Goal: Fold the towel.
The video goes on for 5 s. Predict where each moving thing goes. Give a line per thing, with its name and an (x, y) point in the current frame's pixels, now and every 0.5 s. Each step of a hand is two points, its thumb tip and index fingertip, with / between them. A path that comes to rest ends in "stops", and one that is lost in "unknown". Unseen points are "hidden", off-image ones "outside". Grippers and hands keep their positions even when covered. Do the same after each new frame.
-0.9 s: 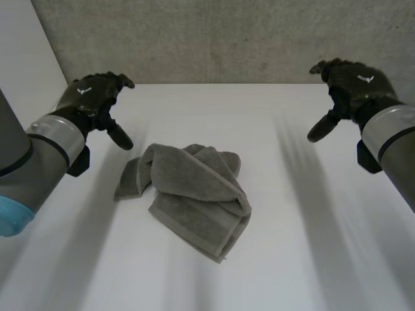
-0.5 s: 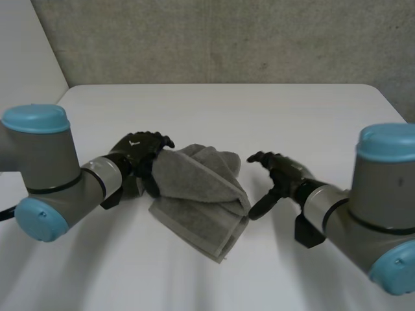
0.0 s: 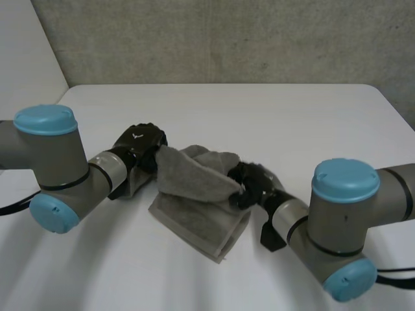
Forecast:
gray towel: (196, 194) (250, 13) (213, 173) (228, 175) (231, 178) (222, 178) (217, 135) (213, 81) (206, 31) (217, 98) (226, 161)
left robot hand: (156, 167)/(165, 148) outside (150, 193)/(164, 175) (151, 189)/(162, 169) (131, 160)/(136, 143) (102, 146)/(107, 133) outside outside outside outside (84, 144)/(93, 130)
right robot hand: (233, 200)/(229, 176) outside (262, 211)/(246, 196) (295, 187)/(283, 172) (298, 205)/(289, 177) (297, 225)/(288, 201) outside outside (343, 25)/(338, 10) (351, 92)/(342, 79) (345, 142)/(334, 130)

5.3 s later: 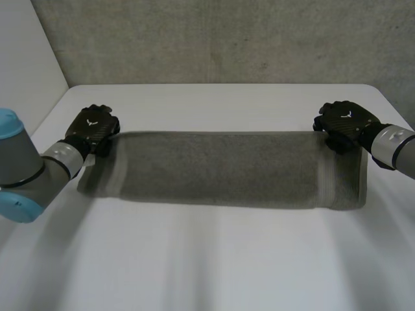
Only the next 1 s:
left robot hand: (110, 144)/(117, 132) (109, 143)/(115, 131) (98, 157)/(109, 110)
right robot hand: (327, 141)/(316, 129) (320, 135)/(311, 124) (342, 145)/(326, 94)

